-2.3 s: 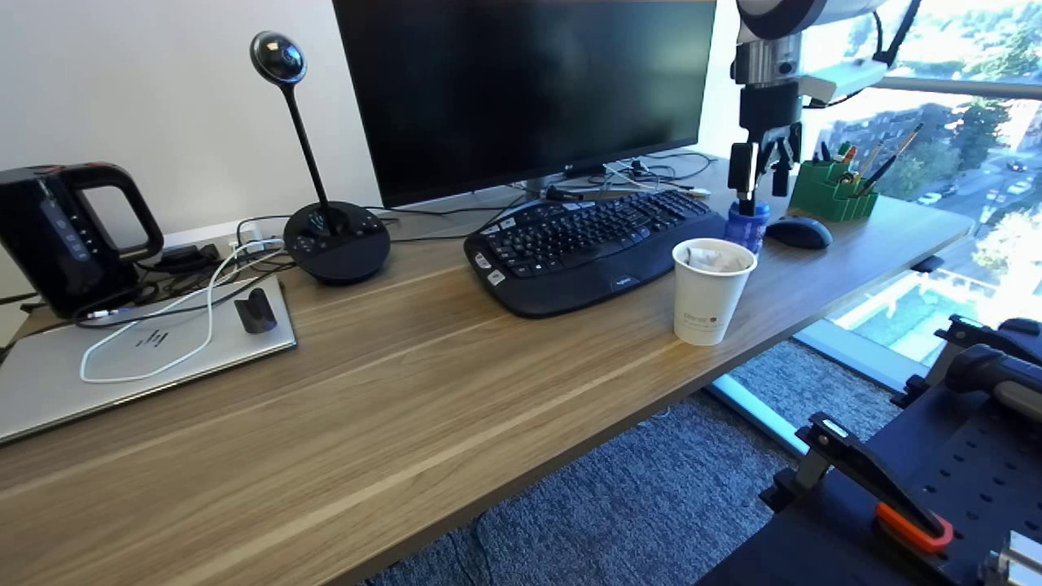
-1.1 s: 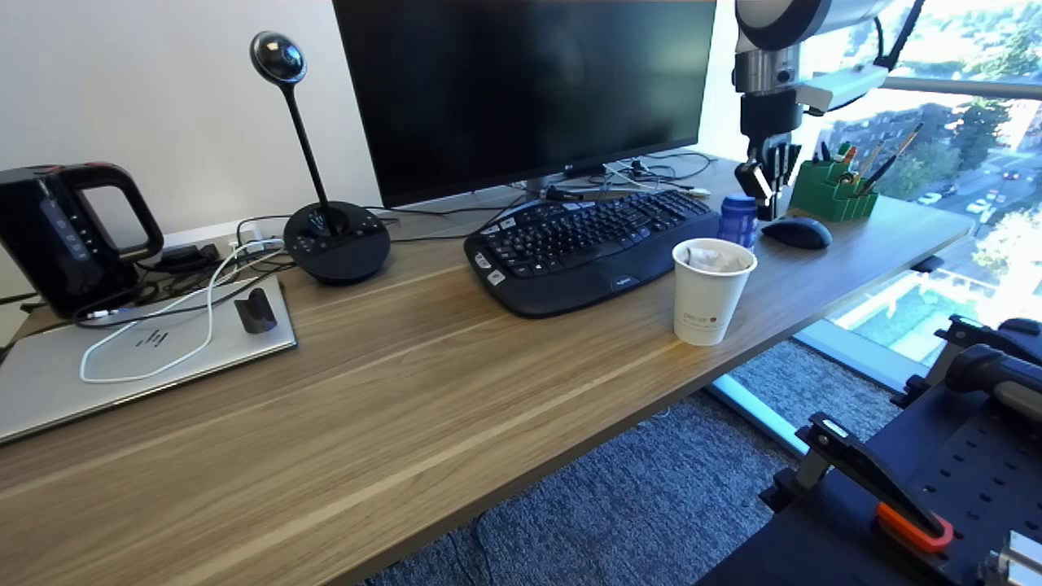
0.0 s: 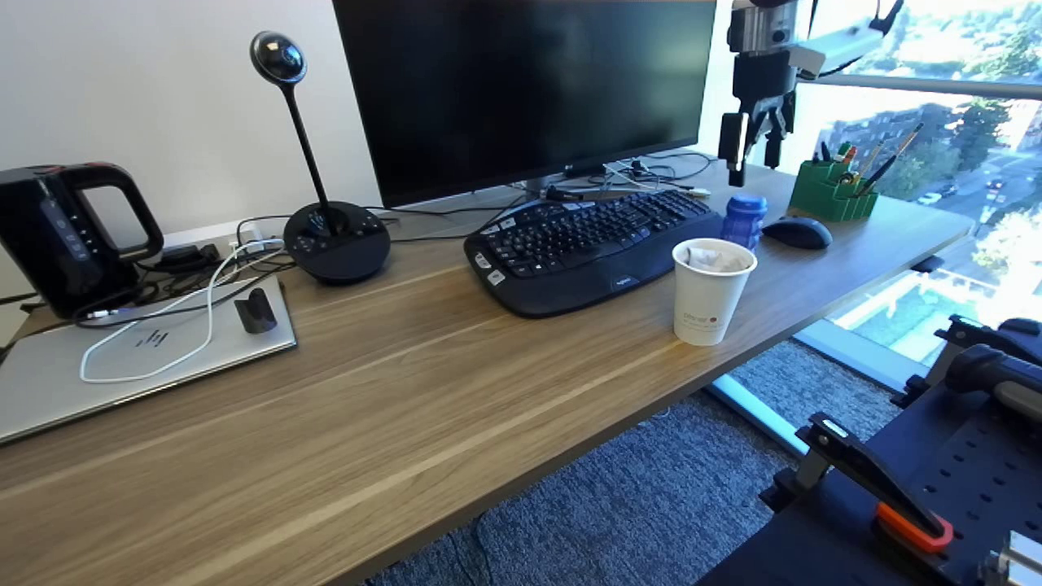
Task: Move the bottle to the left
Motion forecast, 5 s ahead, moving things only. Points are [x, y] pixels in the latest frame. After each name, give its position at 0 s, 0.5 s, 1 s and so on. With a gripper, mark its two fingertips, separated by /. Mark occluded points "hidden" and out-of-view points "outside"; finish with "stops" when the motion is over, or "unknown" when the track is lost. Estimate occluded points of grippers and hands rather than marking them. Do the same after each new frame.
gripper: [770, 166]/[738, 185] [763, 161]/[730, 177] [765, 160]/[732, 174] [773, 160]/[739, 174] [779, 159]/[745, 173] [780, 159]/[747, 172] [776, 161]/[744, 174] [773, 170]/[742, 184] [767, 182]/[737, 197] [757, 187]/[727, 204] [758, 196]/[729, 212]

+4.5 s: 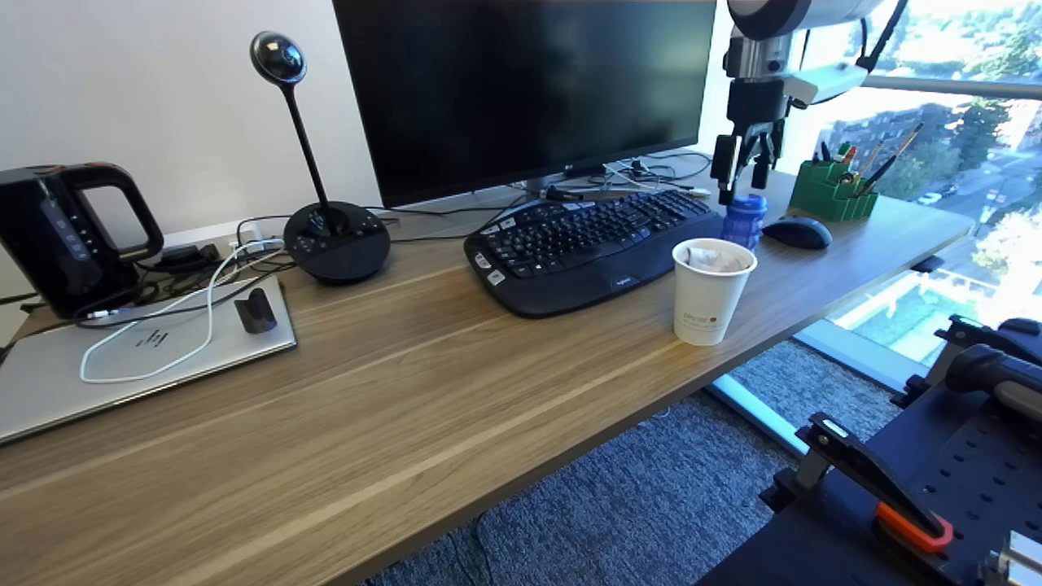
gripper: [757, 188]/[727, 204] [758, 196]/[729, 213] [756, 204]/[735, 216] [756, 206]/[737, 216] [757, 206]/[739, 216] [763, 205]/[744, 215] [757, 202]/[739, 212] [737, 204]/[720, 215] [733, 216]/[717, 227] [744, 229]/[730, 242] [753, 226]/[740, 239]

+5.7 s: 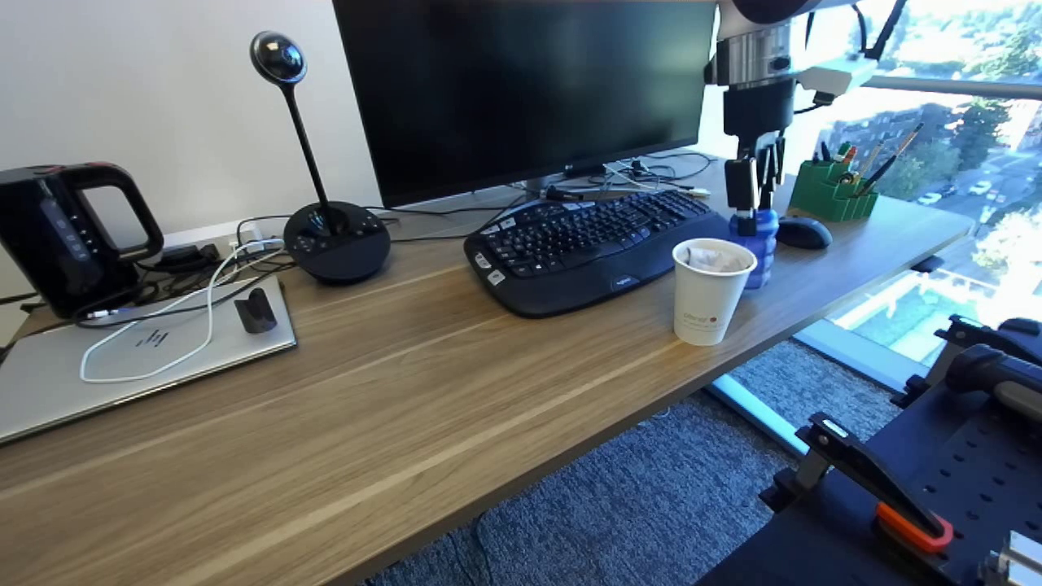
blue bottle: [751, 249] [737, 249] [732, 256] [734, 264] [729, 267] [725, 268] [721, 269] [717, 270] [709, 272] stops
white paper cup: [710, 290] [710, 290] [710, 290] [709, 294] [705, 296] [701, 299] [699, 302] [696, 305] [690, 311] stops
gripper: [761, 221]/[748, 234] [746, 222]/[733, 236] [738, 230]/[727, 244] [740, 235]/[731, 249] [736, 235]/[728, 249] [728, 237]/[721, 252] [727, 238]/[720, 253] [725, 239]/[718, 254] [714, 243]/[708, 258] [708, 245]/[704, 260] [707, 238]/[701, 254]

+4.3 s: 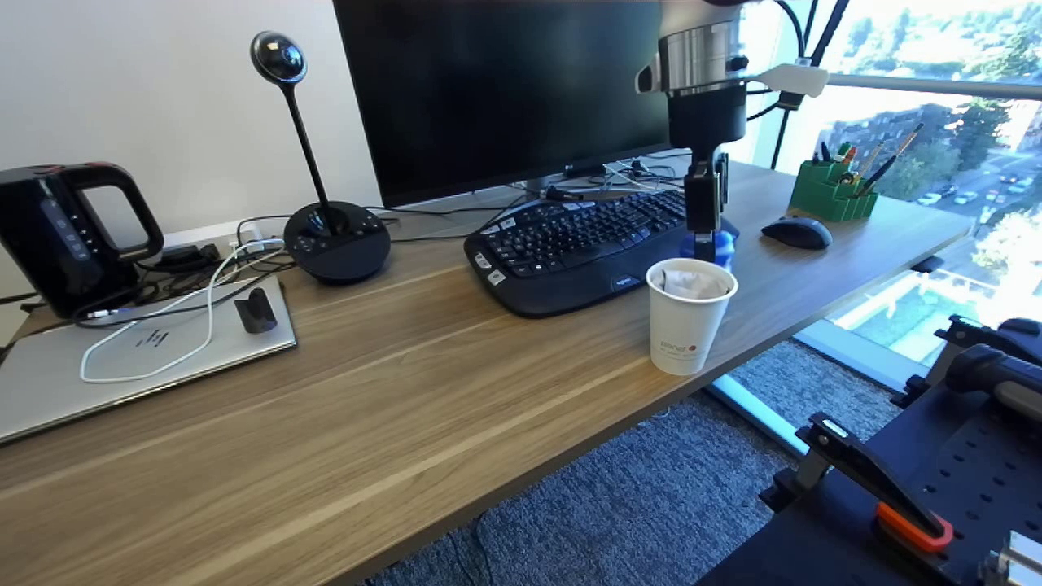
blue bottle: [703, 273] [704, 268] [705, 263] [716, 264] [725, 269] [730, 272] [736, 275] stops
gripper: [710, 244]/[705, 260] [707, 243]/[702, 259] [708, 233]/[700, 249] [724, 233]/[715, 250] [734, 237]/[724, 254] [738, 240]/[728, 258] [743, 245]/[734, 262] [747, 234]/[731, 262] [746, 227]/[730, 255] [755, 206]/[736, 229] [759, 191]/[735, 212]

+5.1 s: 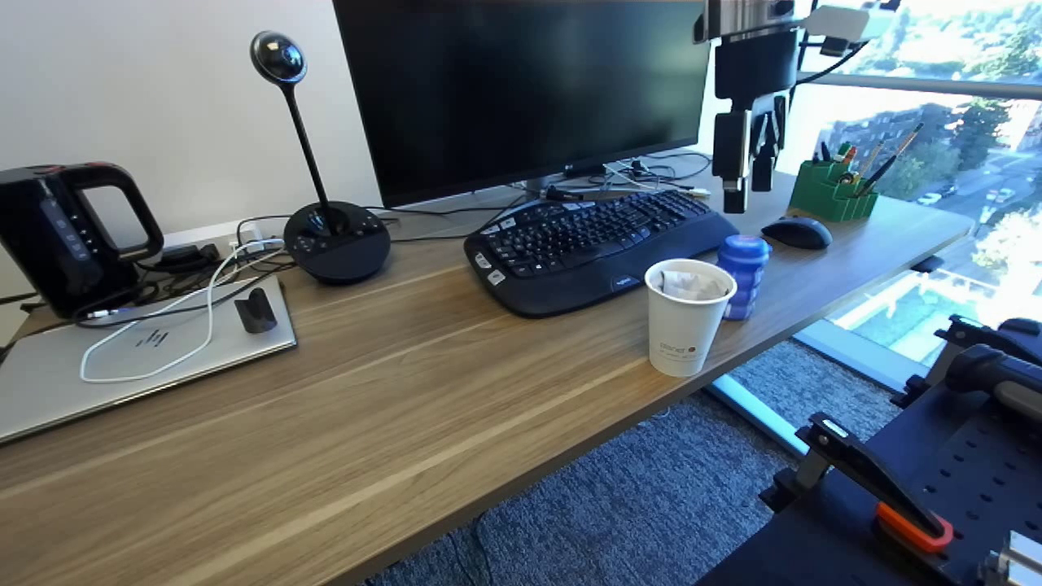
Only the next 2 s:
gripper: [760, 191]/[736, 212] [772, 201]/[745, 223] [780, 208]/[755, 229] [779, 222]/[765, 243] [779, 223]/[765, 244]

